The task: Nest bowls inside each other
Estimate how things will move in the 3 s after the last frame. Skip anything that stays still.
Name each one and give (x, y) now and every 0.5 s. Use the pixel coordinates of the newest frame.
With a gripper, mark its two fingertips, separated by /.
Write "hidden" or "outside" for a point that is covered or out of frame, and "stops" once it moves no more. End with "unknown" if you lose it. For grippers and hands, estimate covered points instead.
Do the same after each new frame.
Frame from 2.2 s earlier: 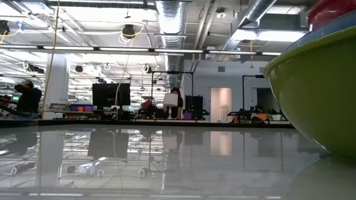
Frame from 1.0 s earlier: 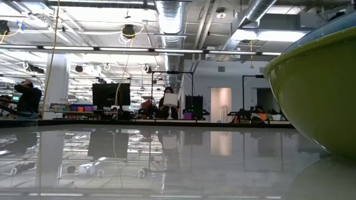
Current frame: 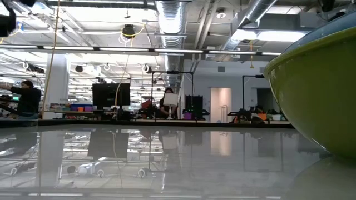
left gripper: outside outside (72, 40)/(68, 59) (71, 55)/(68, 73) (70, 73)/(68, 89) (95, 72)/(93, 86) (105, 81)/(102, 90)
right gripper: outside outside (308, 23)/(317, 39) (308, 35)/(316, 49) (307, 49)/(315, 62) (282, 50)/(290, 66) (280, 64)/(285, 75)

